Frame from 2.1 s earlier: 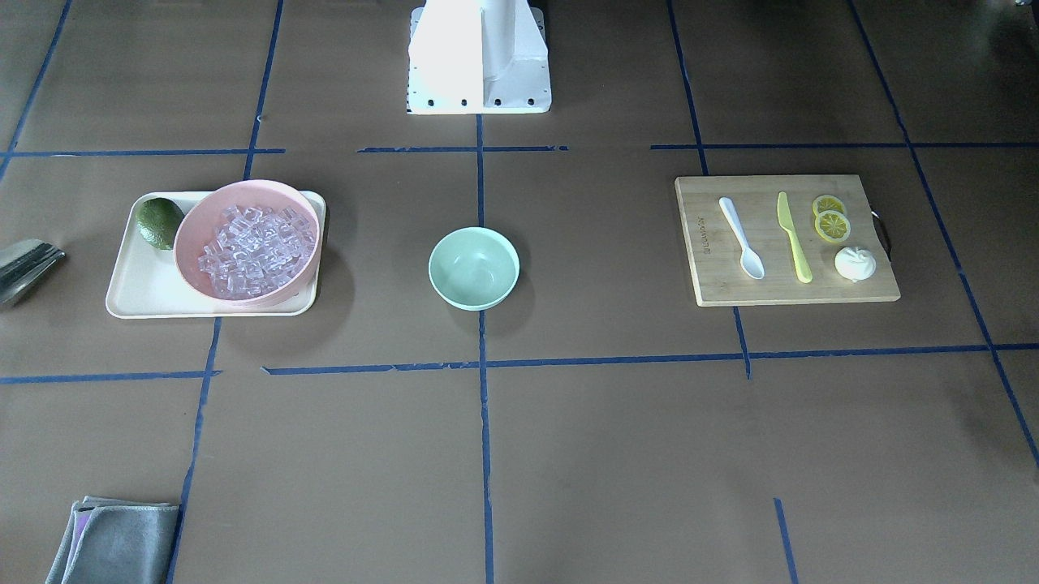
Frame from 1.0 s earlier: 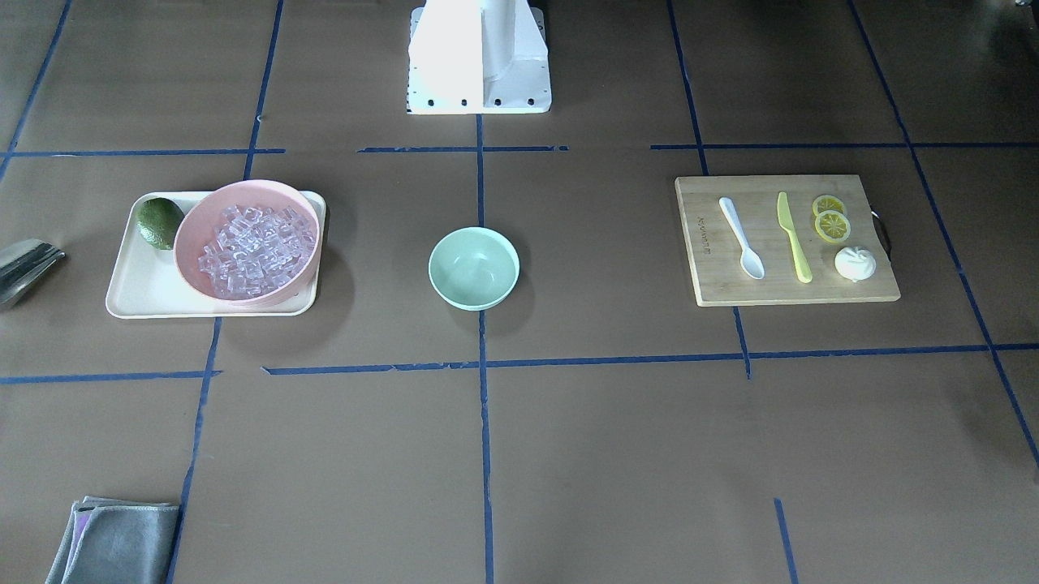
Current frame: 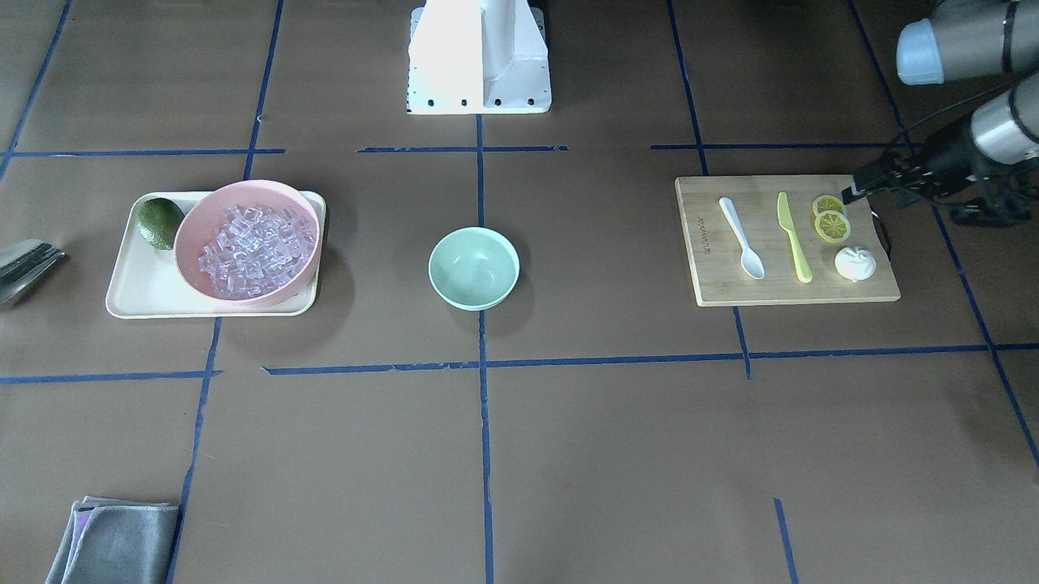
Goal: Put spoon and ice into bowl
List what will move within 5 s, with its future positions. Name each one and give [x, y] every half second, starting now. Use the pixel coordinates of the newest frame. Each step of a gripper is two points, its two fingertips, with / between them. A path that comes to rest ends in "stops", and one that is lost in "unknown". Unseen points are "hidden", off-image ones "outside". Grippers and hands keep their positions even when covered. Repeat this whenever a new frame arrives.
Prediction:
white plastic spoon: [744, 242] [744, 242] [744, 242] [744, 242] [741, 242] [738, 242] [681, 240] [615, 239] [549, 237] [522, 245] [495, 253]
robot's left gripper: [865, 209]/[815, 208] [793, 224]/[743, 230] [760, 227]/[710, 235] [756, 228]/[713, 235] [744, 231]/[724, 235] [735, 232]/[723, 234] [718, 233]/[708, 235] [630, 232]/[620, 234] [520, 217]/[510, 218] [472, 227]/[462, 227] [472, 228]/[455, 228]

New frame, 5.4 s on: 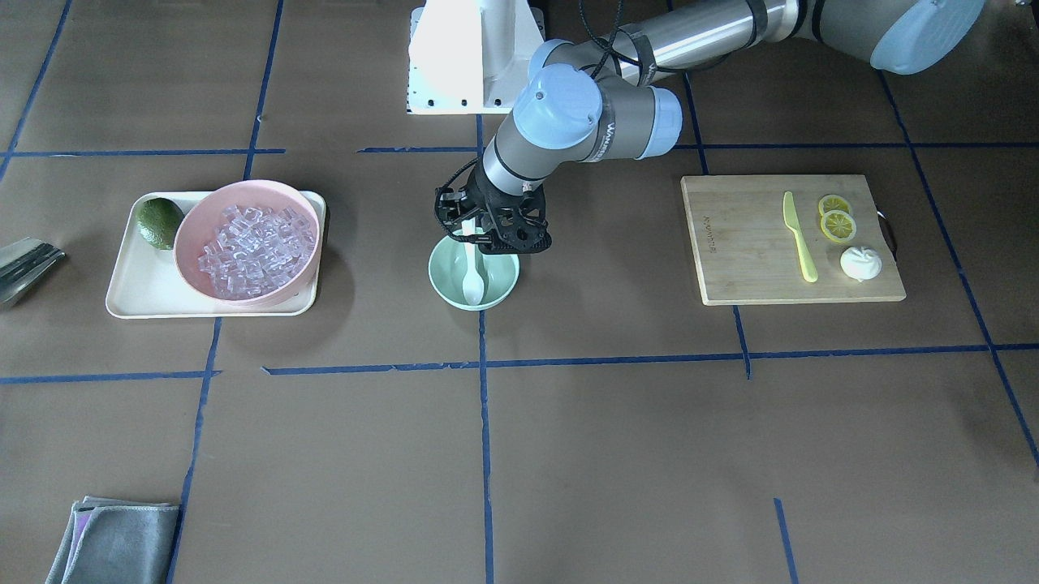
clear ice cube: [266, 243] [266, 243] [266, 243] [266, 243] [266, 243] [271, 242] [308, 234] [345, 226] [383, 229] [423, 256] [463, 284]
robot's left gripper: [495, 234]/[457, 235] [596, 226]/[558, 228] [680, 208]/[638, 213] [716, 200]/[670, 205] [718, 199]/[672, 203] [718, 197]/[672, 202] stops
robot's right gripper: outside [96, 202]/[30, 209] [254, 230]/[197, 223] [276, 244]/[226, 230] [269, 248]/[223, 233] [267, 247]/[227, 234] [262, 246]/[239, 239] [283, 234]/[268, 230] [407, 225]/[393, 222] [472, 242]/[458, 237] [482, 248]/[446, 235]

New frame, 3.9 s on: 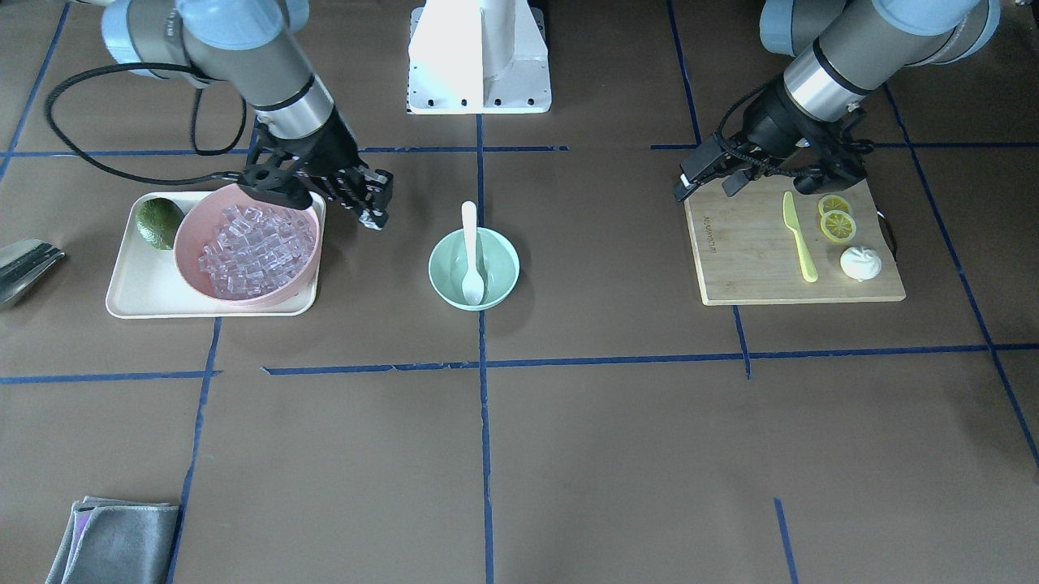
clear ice cube: [372, 221] [412, 248] [451, 276] [474, 292] stops
robot's left gripper: [722, 194]/[676, 198] [723, 193]/[677, 198] [723, 193]/[677, 198] [765, 187]/[718, 188] [890, 172]/[837, 167] [1037, 164]/[976, 155] outside outside outside outside outside
robot's right gripper: [373, 224]/[358, 221] [465, 239]/[451, 234] [478, 247]/[452, 238] [441, 249]/[395, 233] [234, 233]/[180, 224] [6, 200]/outside outside outside stops

